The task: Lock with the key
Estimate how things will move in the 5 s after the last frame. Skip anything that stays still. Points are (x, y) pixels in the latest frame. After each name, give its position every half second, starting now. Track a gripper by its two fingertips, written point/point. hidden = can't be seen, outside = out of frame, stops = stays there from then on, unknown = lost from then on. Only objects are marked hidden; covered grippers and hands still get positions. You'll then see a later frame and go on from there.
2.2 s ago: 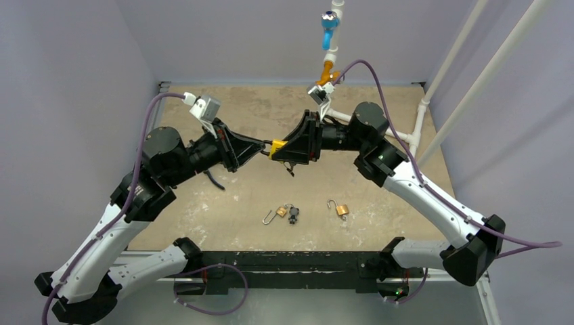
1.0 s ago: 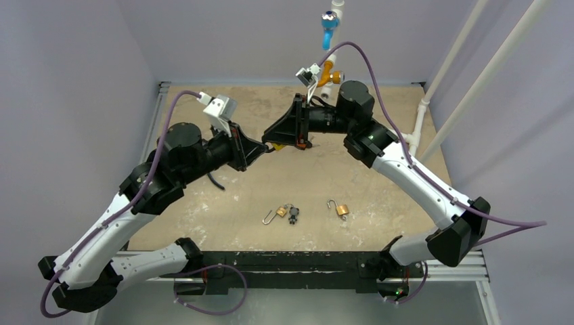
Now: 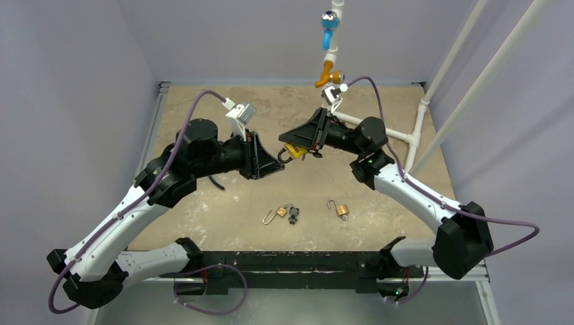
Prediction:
yellow padlock: (292, 152) (300, 140) (299, 141) (299, 141) (299, 143) (289, 151) (281, 163) (282, 167) stops
bunch of keys: (306, 154) (314, 147) (313, 148) (313, 149) (312, 150) (303, 154) (298, 164) (299, 166) (300, 166) (300, 172) (300, 175)
robot's left gripper: (281, 165)/(284, 167) (278, 167)/(282, 168) (283, 156)/(286, 157) (284, 150)/(286, 151) (286, 149)/(286, 149) (278, 157)/(278, 157) (263, 170)/(263, 170) stops
robot's right gripper: (281, 136)/(280, 136) (293, 121)/(293, 121) (292, 122)/(292, 122) (293, 123)/(293, 122) (291, 126)/(290, 125) (291, 133)/(292, 127) (298, 163)/(292, 141) (289, 178)/(281, 150) (286, 175)/(281, 155) (283, 169)/(282, 164) (283, 171)/(282, 165)

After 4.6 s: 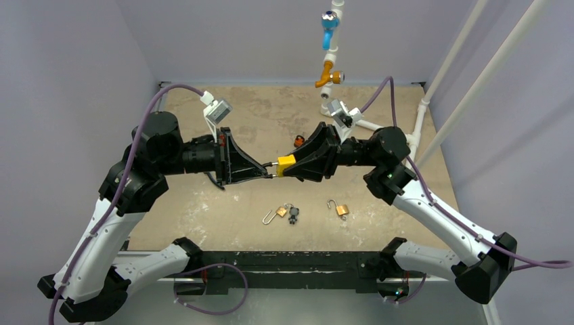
yellow padlock: (283, 167) (281, 168) (280, 169) (279, 171) (277, 170) (274, 166) (271, 170) (269, 181) (274, 174) (279, 167) (276, 167)
bunch of keys: (300, 173) (299, 175) (298, 177) (296, 180) (295, 179) (292, 176) (278, 185) (264, 202) (281, 190) (297, 178) (297, 178)
robot's left gripper: (266, 171)/(266, 172) (264, 170)/(264, 170) (264, 171)/(264, 171) (266, 174)/(266, 174) (266, 176)/(266, 176) (263, 169)/(263, 169) (261, 165)/(261, 165) (282, 162)/(282, 162) (264, 159)/(264, 159) (265, 168)/(265, 168) (265, 168)/(265, 168)
robot's right gripper: (284, 170)/(282, 163) (283, 171)/(281, 166) (282, 172)/(280, 167) (279, 176)/(277, 171) (277, 176)/(275, 171) (274, 172)/(272, 167) (269, 173)/(269, 168) (259, 192)/(259, 187) (279, 173)/(279, 167) (283, 169)/(281, 164) (275, 171)/(274, 165)

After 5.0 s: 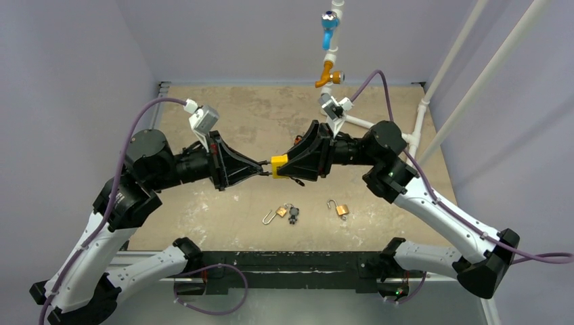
yellow padlock: (276, 167) (274, 163) (273, 160) (273, 159) (273, 161) (272, 163) (271, 166) (269, 168) (267, 169) (250, 162) (268, 159)
bunch of keys: (297, 178) (297, 173) (295, 171) (293, 171) (290, 172) (286, 175) (285, 177) (283, 179) (281, 180) (291, 164) (292, 157)
robot's left gripper: (265, 168)/(265, 168) (265, 166)/(265, 166) (264, 162)/(264, 162) (263, 158)/(263, 158) (261, 158)/(261, 159) (261, 163)/(261, 163) (257, 165)/(257, 165) (259, 166)/(260, 166) (257, 167)/(257, 167) (240, 161)/(240, 161) (261, 156)/(262, 156)
robot's right gripper: (276, 171)/(274, 166) (272, 167)/(271, 161) (268, 164)/(268, 159) (261, 160)/(260, 154) (261, 160)/(261, 155) (272, 169)/(272, 156) (289, 169)/(288, 153) (278, 177)/(278, 169) (278, 173)/(278, 173) (289, 163)/(289, 163) (291, 154)/(291, 154)

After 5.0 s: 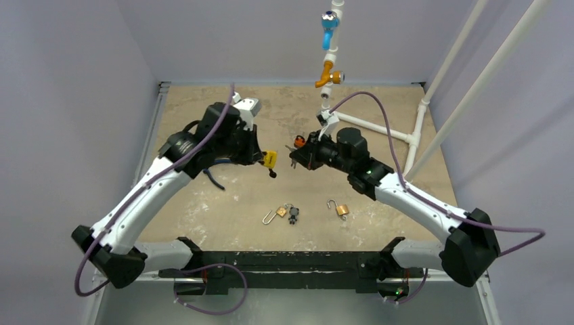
yellow padlock: (268, 159) (264, 162) (259, 164) (251, 171) stops
bunch of keys: (292, 157) (280, 165) (273, 170) (270, 174) stops
long-shackle brass padlock: (277, 214) (277, 214) (277, 214) (277, 214) (277, 214) (277, 214) (277, 214) (276, 213) (274, 203) (274, 180) (273, 163)
robot's left gripper: (262, 156)/(262, 156) (260, 159)/(260, 159) (256, 159)/(256, 159) (248, 158)/(264, 152) (234, 160)/(254, 157) (231, 169)/(252, 168) (229, 168)/(251, 167) (229, 168)/(250, 167) (233, 170)/(253, 170) (250, 169)/(264, 173) (255, 165)/(264, 175)
robot's right gripper: (291, 155)/(291, 155) (280, 168)/(280, 168) (271, 167)/(271, 167) (265, 166)/(274, 166) (261, 174)/(283, 169) (276, 207)/(289, 200) (279, 214)/(287, 209) (278, 214)/(283, 210) (280, 209)/(282, 208) (281, 181)/(284, 180) (279, 163)/(282, 162)

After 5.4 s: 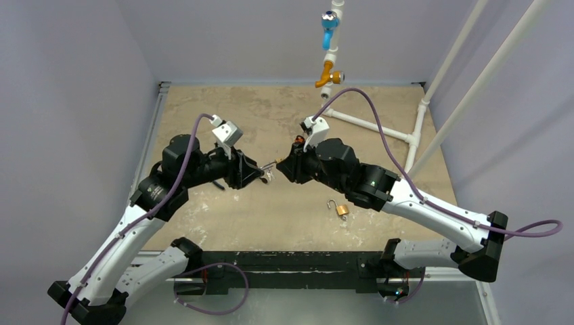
long-shackle brass padlock: (274, 163) (273, 164) (272, 163) (271, 163) (273, 160) (277, 171) stops
key with dark figure keychain: hidden hidden hidden (285, 171) (290, 163) (297, 175) (298, 180) stops
robot's left gripper: (257, 165)/(263, 171) (262, 168)/(263, 169) (260, 167)/(263, 170) (261, 169)/(261, 169) (260, 165)/(260, 165) (262, 176)/(262, 176) stops
robot's right gripper: (280, 164)/(283, 163) (277, 166)/(281, 164) (276, 164)/(279, 163) (264, 167)/(287, 158) (288, 165)/(299, 145) (291, 183)/(290, 161) (293, 187)/(290, 167) (290, 182)/(287, 169) (288, 179)/(286, 171) (285, 175)/(284, 173) (282, 176)/(282, 175)

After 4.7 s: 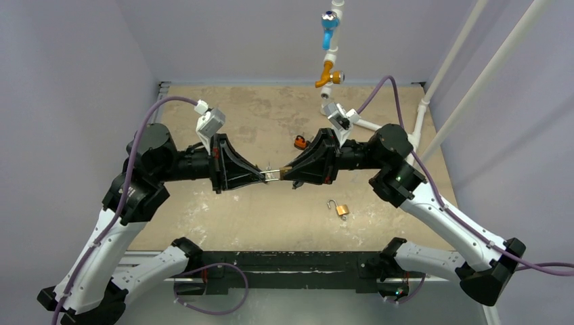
long-shackle brass padlock: (279, 174) (277, 176) (271, 180) (271, 180) (271, 180) (273, 174) (274, 174) (274, 174) (274, 173) (274, 173) (263, 165)
key with dark figure keychain: (297, 181) (297, 183) (292, 188) (292, 193) (292, 191) (290, 175) (287, 176) (288, 176) (289, 176) (287, 179) (294, 168)
robot's left gripper: (265, 176)/(265, 176) (263, 176)/(263, 176) (261, 181)/(261, 181) (262, 182)/(262, 182) (262, 181)/(262, 181) (263, 177)/(263, 177) (262, 177)/(262, 177) (264, 177)/(264, 177) (264, 177)/(264, 177) (263, 176)/(263, 176) (254, 168)/(254, 168)
robot's right gripper: (283, 175)/(283, 173) (281, 177)/(281, 176) (274, 182)/(274, 180) (273, 182)/(272, 181) (272, 182)/(272, 181) (288, 180)/(291, 155) (292, 176)/(295, 162) (288, 176)/(292, 167) (284, 176)/(286, 172) (286, 173)/(286, 173) (294, 161)/(294, 161)

